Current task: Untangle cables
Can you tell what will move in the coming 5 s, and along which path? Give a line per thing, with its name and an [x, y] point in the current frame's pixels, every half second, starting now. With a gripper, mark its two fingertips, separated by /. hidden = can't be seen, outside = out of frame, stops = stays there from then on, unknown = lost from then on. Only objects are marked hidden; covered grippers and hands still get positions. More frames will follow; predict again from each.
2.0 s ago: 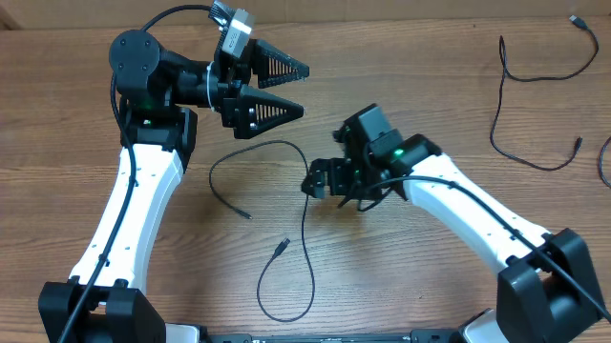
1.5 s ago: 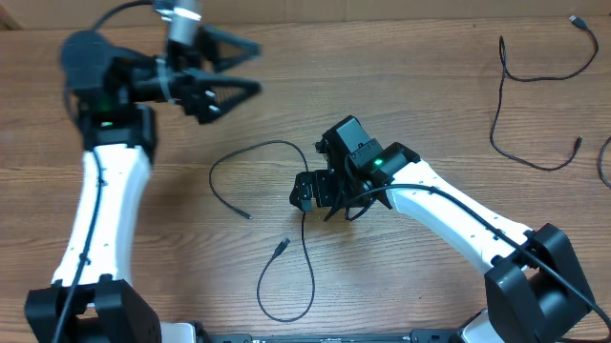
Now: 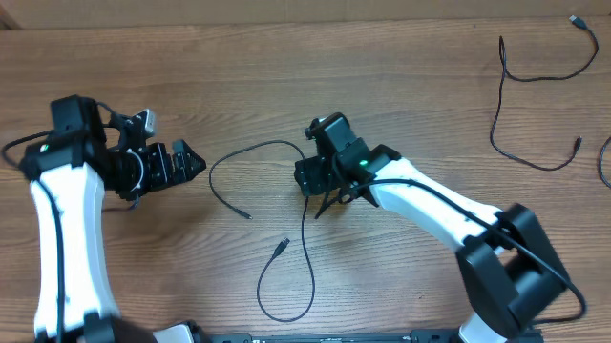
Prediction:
black USB cable: [273, 224] [283, 220] [292, 217] [307, 216] [314, 217] [314, 217] [314, 217] [314, 216] [310, 205] [306, 191] [310, 189]
robot's left gripper: [164, 178]/[204, 165] [157, 204]/[207, 202] [159, 212]/[208, 210] [160, 211]/[208, 208] [160, 207]/[207, 203] [160, 204]/[207, 199] [160, 204]/[207, 199] [160, 204]/[207, 199] [160, 204]/[206, 199] [177, 188]/[218, 184] [220, 177]/[235, 162]
robot's right gripper: [300, 177]/[330, 168] [306, 177]/[318, 171] [321, 174]/[321, 174] [383, 150]/[383, 150] [361, 173]/[386, 178] [346, 209]/[376, 223] [336, 250]/[361, 260] [334, 253]/[341, 256] [334, 228]/[334, 228] [320, 200]/[320, 200] [324, 196]/[324, 196]

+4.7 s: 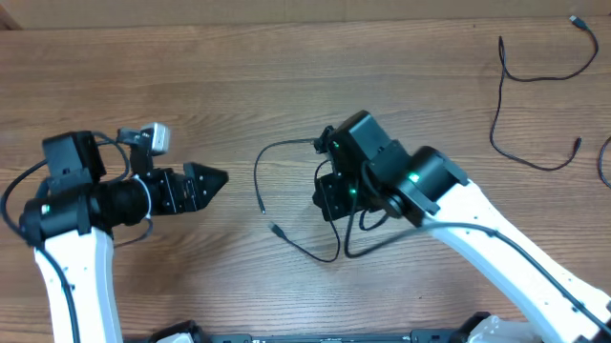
black USB cable: [306, 191] [313, 189] [308, 187] [297, 188] [289, 194] [286, 196] [284, 194] stops
robot's left gripper: [193, 180]/[226, 175] [245, 175]/[250, 157] [284, 186]/[282, 151] [284, 186]/[284, 152] [289, 174]/[289, 167] [288, 166]/[288, 166] [285, 156]/[285, 156] [285, 180]/[285, 180] [284, 181]/[284, 181] [284, 181]/[284, 182] [290, 184]/[290, 184]
robot's right gripper: [320, 200]/[320, 200] [318, 195]/[318, 195] [306, 200]/[306, 200] [286, 205]/[286, 205] [273, 217]/[273, 217] [288, 227]/[289, 226] [283, 218]/[330, 195] [307, 127]/[339, 149] [288, 156]/[302, 170] [286, 155]/[292, 160] [281, 159]/[283, 161]

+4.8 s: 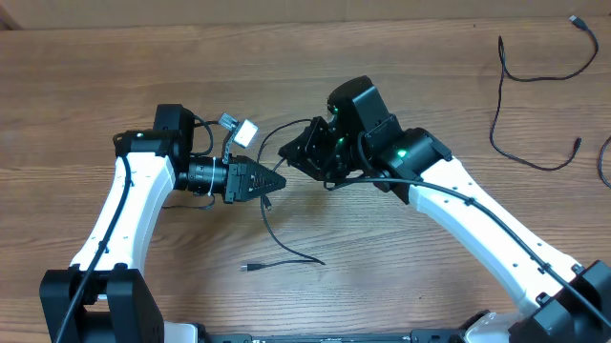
black USB cable: [284, 192] [282, 191] [323, 195] [344, 193] [334, 198] [406, 152] [413, 114] [419, 76] [425, 54] [425, 91] [425, 91]
robot's left gripper: [285, 182]/[285, 182] [290, 184]/[291, 185] [237, 158]/[267, 171] [122, 226]/[187, 215] [103, 265]/[167, 243] [107, 264]/[170, 242] stops
robot's right gripper: [284, 154]/[289, 159] [285, 158]/[285, 158] [367, 144]/[367, 144] [376, 147]/[377, 147] [371, 170]/[371, 170] [441, 99]/[441, 99] outside outside [473, 34]/[473, 34] [438, 54]/[481, 55] [476, 40]/[532, 51]

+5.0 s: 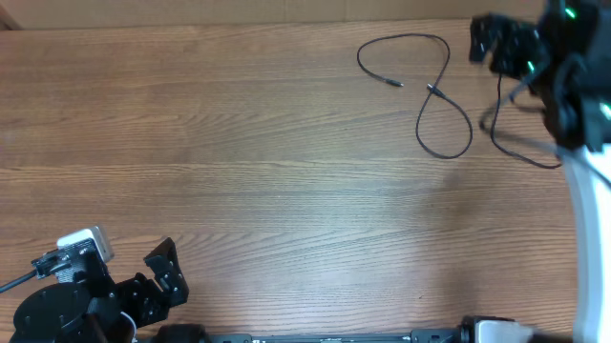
robot's right gripper: [476, 33]/[532, 44] [482, 105]/[538, 120] [475, 173]/[529, 188] [470, 179]/[524, 195] [467, 160]/[522, 172] [469, 160]/[522, 166] [461, 177]/[511, 177] [459, 185]/[508, 184] [456, 187]/[504, 185] [449, 186]/[496, 184] [448, 186]/[493, 183]

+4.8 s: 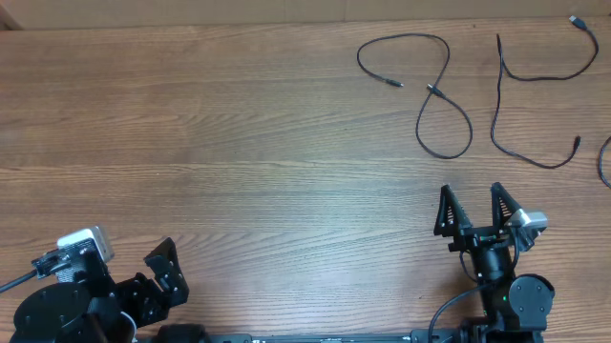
robot's left gripper: [108, 264]/[171, 242] [108, 264]/[171, 242] [108, 264]/[171, 242] [108, 264]/[171, 242] [108, 264]/[171, 242] [108, 264]/[171, 242] [108, 264]/[171, 242] [108, 264]/[171, 242] [108, 264]/[171, 242] [106, 256]/[169, 234] [94, 226]/[159, 206]

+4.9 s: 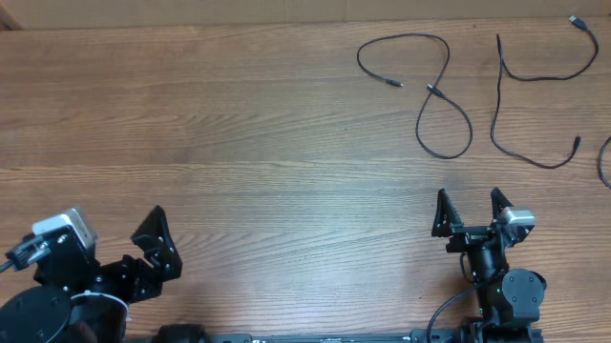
robot's left gripper: [96, 230]/[161, 210] [107, 259]/[169, 237] [104, 297]/[167, 275] outside outside [80, 277]/[135, 258] [115, 209]/[156, 190] [131, 204]/[169, 186] [141, 214]/[176, 193] stops

